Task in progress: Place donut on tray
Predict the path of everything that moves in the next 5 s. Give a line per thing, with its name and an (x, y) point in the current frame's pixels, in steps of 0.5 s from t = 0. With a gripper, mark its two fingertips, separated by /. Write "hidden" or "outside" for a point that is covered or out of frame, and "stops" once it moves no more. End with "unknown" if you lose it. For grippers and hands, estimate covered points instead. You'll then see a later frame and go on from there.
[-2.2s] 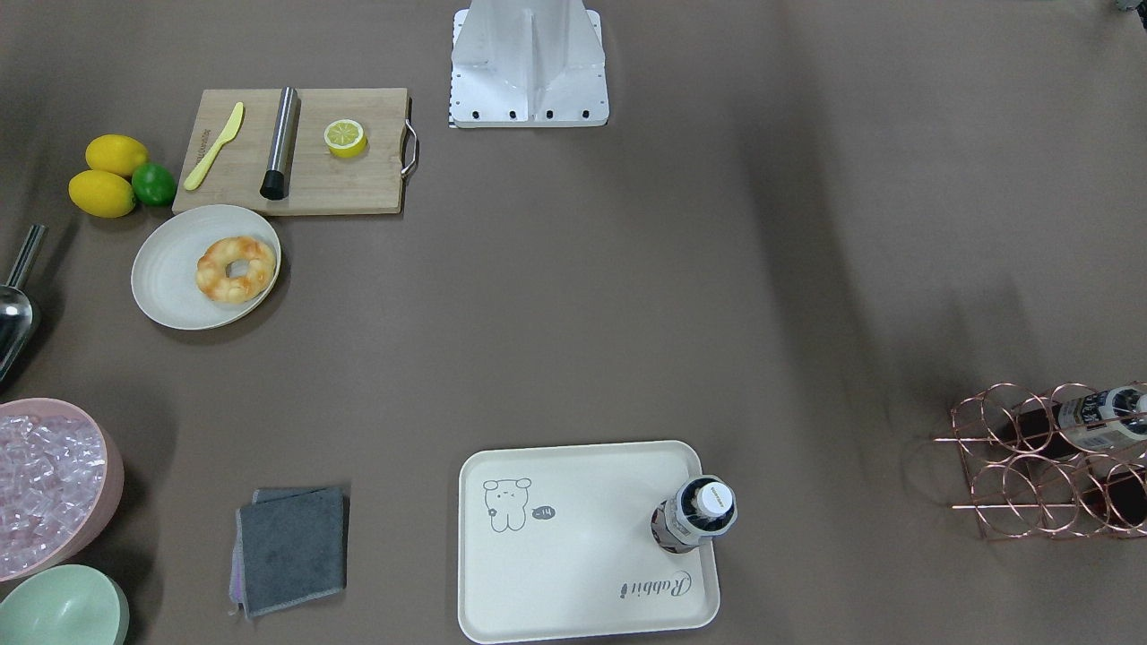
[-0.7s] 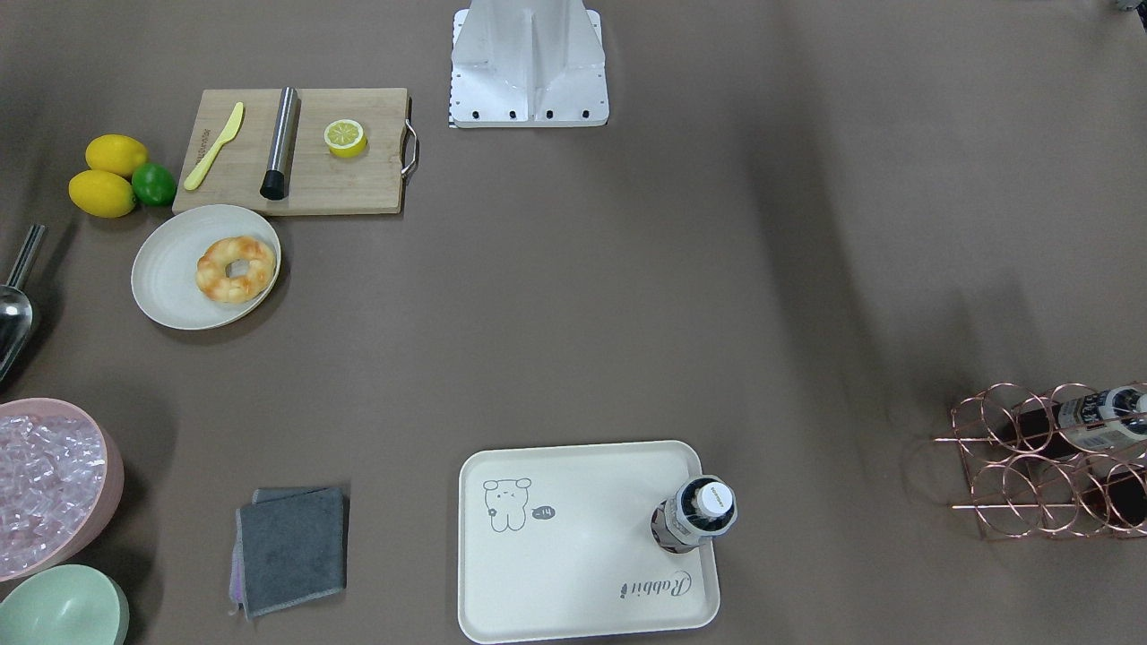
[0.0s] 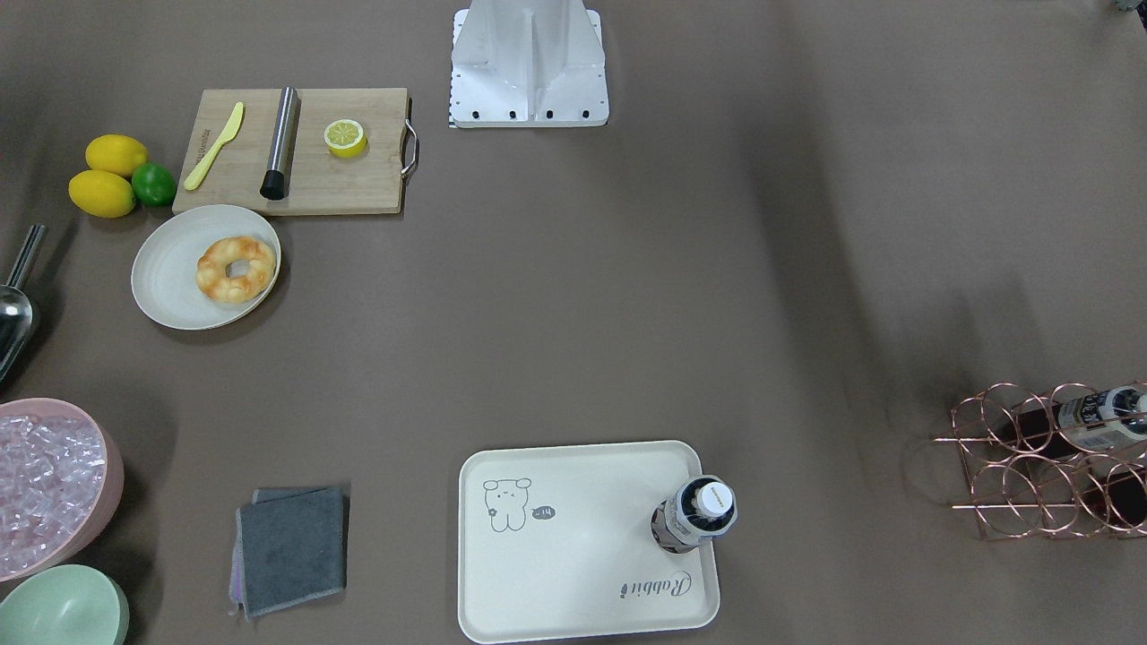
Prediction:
white round plate: (206, 267) (206, 267) (206, 267) (206, 267) (206, 267) (206, 267) (206, 267) (206, 267) (206, 267) (211, 272) (227, 290)
golden donut: (235, 269) (235, 269) (235, 269) (235, 269) (235, 269) (235, 269) (235, 269) (235, 269) (235, 269) (238, 276) (252, 297)
black robot gripper: outside outside outside outside outside (14, 253)/(9, 256) (68, 256)/(61, 257) (118, 264)/(111, 263) (146, 278)/(140, 274) (165, 286)/(160, 282) (173, 285)/(169, 287)

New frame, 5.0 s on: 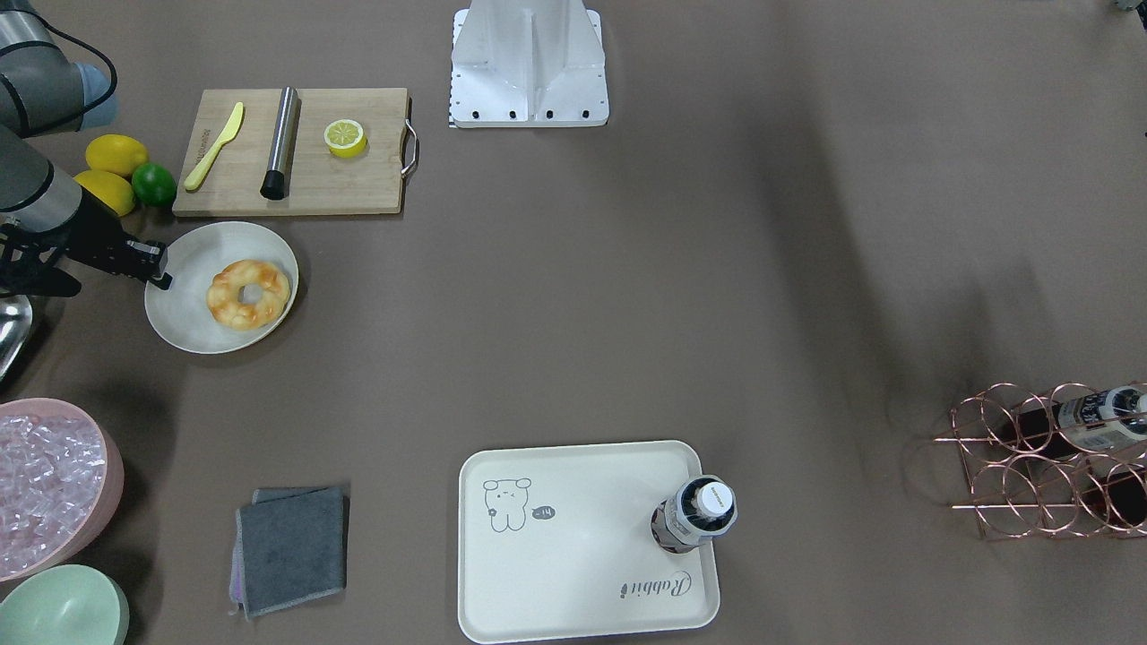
white round plate: (222, 287) (303, 339) (414, 415) (500, 476) (522, 493) (545, 510) (554, 529) (557, 539) stops
golden donut: (247, 294) (330, 350) (439, 430) (522, 492) (543, 510) (563, 528) (572, 549) (575, 561) stops
black robot gripper: (168, 283)/(165, 285) (244, 321)/(240, 323) (353, 385)/(350, 387) (441, 436)/(437, 439) (468, 449)/(463, 452) (495, 461)/(490, 465) (528, 473)/(521, 480) (512, 466)/(503, 475) (335, 397)/(326, 403) (157, 327)/(150, 331) outside

